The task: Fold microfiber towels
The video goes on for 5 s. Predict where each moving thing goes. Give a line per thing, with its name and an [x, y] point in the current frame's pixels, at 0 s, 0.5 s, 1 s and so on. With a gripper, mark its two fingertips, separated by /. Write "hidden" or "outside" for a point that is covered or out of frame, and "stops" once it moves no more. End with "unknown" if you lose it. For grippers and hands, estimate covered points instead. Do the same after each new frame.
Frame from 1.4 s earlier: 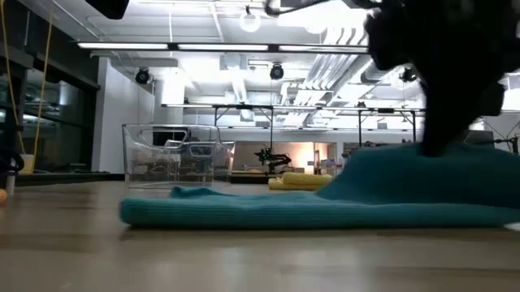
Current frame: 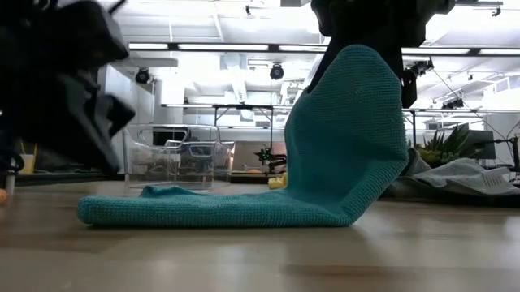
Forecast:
teal microfiber towel: [292, 165] [276, 168] [260, 170] [244, 173] [242, 174] [221, 199] stops
robot's left gripper: [115, 155]/[114, 155] [129, 196]/[129, 196] [133, 195]/[133, 195] [137, 192]/[137, 192] stops
robot's right gripper: [316, 96]/[316, 96] [297, 83]/[297, 83] [253, 73]/[253, 73] [239, 95]/[239, 95] [237, 98]/[237, 98] [210, 56]/[224, 88] [269, 101]/[273, 118] [261, 168]/[261, 168] [250, 178]/[251, 178] [210, 150]/[210, 150] [277, 92]/[283, 104]

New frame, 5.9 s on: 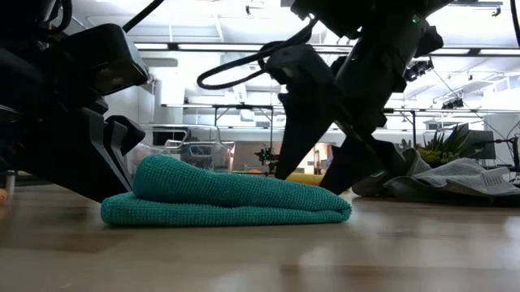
teal microfiber towel: [221, 197] [221, 197] [205, 191] [267, 171] [295, 161] [277, 161] [292, 162] [311, 167] [319, 172] stops
robot's left gripper: [139, 190]/[139, 190] [139, 189]/[139, 189] [140, 185]/[140, 185] [122, 58]/[122, 58] [128, 58]/[128, 58] [128, 60]/[128, 60] [122, 73]/[122, 73] [121, 72]/[121, 72] [120, 71]/[120, 71] [117, 72]/[117, 72] [128, 42]/[128, 42]
robot's right gripper: [282, 180]/[317, 205] [300, 210]/[321, 221] [294, 223]/[294, 223] [315, 126]/[315, 126] [303, 137]/[303, 137] [282, 133]/[283, 133] [306, 145]/[306, 145] [337, 160]/[337, 160] [339, 168]/[340, 168] [332, 144]/[345, 143] [314, 38]/[315, 60]

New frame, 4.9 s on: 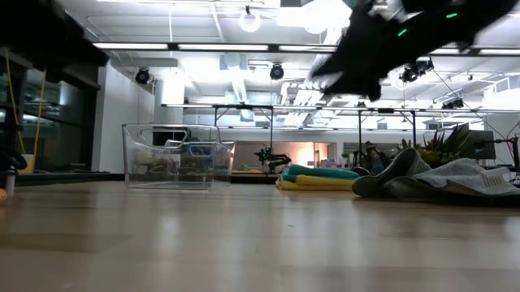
gray microfiber towel: [443, 180] [443, 180] [443, 180] [443, 180] [443, 180] [443, 180] [388, 172] [332, 164] [296, 158] [287, 154] [279, 151]
robot's left gripper: [112, 41]/[112, 41] [234, 2]/[234, 2] outside outside outside outside outside outside [205, 32]/[202, 24] [224, 48]/[223, 34] [223, 49]/[224, 38]
robot's right gripper: [310, 77]/[317, 92] outside/[325, 5] outside/[326, 8] outside/[323, 12] [336, 137]/[331, 130] [366, 188]/[358, 171] [359, 189]/[356, 179] [288, 144]/[288, 144] [221, 61]/[221, 61] [215, 48]/[215, 48] [210, 35]/[210, 35]

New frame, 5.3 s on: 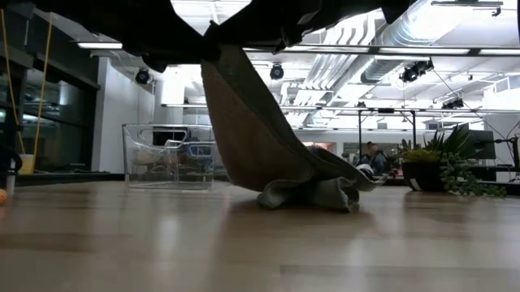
gray microfiber towel: [274, 148] [260, 154] [252, 157] [248, 158] [244, 159] [244, 160] [247, 91] [247, 82] [263, 127] [281, 167] [284, 180]
robot's left gripper: [223, 44]/[223, 41] [204, 51]/[204, 51] [171, 81]/[171, 81] [172, 77]/[172, 77] [172, 78]/[172, 78] [173, 78]/[173, 78] outside outside outside [191, 66]/[191, 65] [181, 71]/[181, 71]
robot's right gripper: [212, 40]/[212, 40] [220, 60]/[224, 65] [307, 133]/[302, 136] [380, 182]/[358, 173] [366, 195]/[352, 183] [354, 172]/[353, 171] outside [346, 12]/[346, 12] [368, 69]/[368, 69] [397, 132]/[397, 132] [398, 133]/[399, 134]

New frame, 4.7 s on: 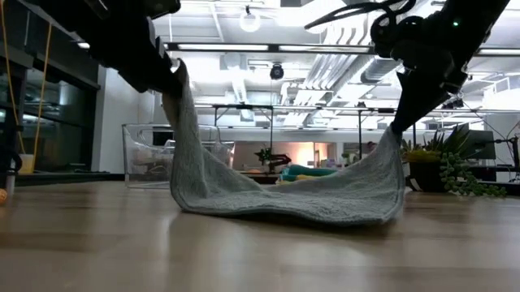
gray microfiber towel: [286, 179] [283, 181] [275, 184] [275, 184] [273, 184] [272, 184] [274, 177] [285, 149] [266, 105] [264, 93] [261, 87]
robot's left gripper: [184, 79]/[184, 79] [179, 72]/[179, 72] [178, 73]/[178, 73] [178, 73]/[178, 73] [179, 72]/[179, 72] [179, 72]/[179, 72] [179, 72]/[179, 72] [167, 36]/[167, 36] outside outside outside
robot's right gripper: [396, 132]/[396, 132] [389, 123]/[386, 127] [414, 96]/[394, 106] [433, 187]/[384, 178] [376, 224]/[340, 197] [369, 214]/[357, 203] [365, 200]/[354, 191] [339, 45]/[339, 45] outside outside outside

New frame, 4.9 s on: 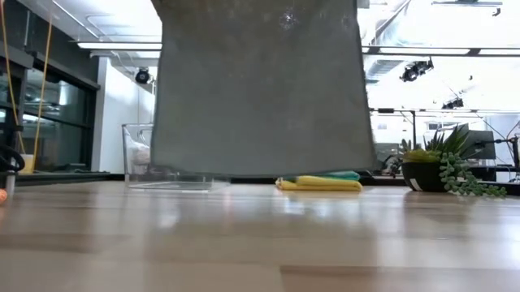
gray microfiber towel: [262, 84] [261, 97] [278, 130] [282, 151] [272, 182] [269, 183] [278, 186] [279, 187] [292, 195] stops
robot's left gripper: outside [140, 6]/[140, 6] [89, 51]/[89, 51] [103, 58]/[103, 58] [151, 119]/[151, 119] [150, 134]/[150, 134] [165, 143]/[165, 143] [163, 144]/[163, 144] [166, 111]/[167, 110] [170, 140]/[169, 140] [180, 181]/[180, 181]
robot's right gripper: outside outside [434, 24]/[434, 24] [439, 105]/[439, 105] [392, 153]/[392, 153] [390, 169]/[390, 169] [410, 173]/[410, 173] [411, 167]/[413, 165] [393, 121]/[403, 118] [361, 114]/[364, 116] [375, 196]/[375, 196]

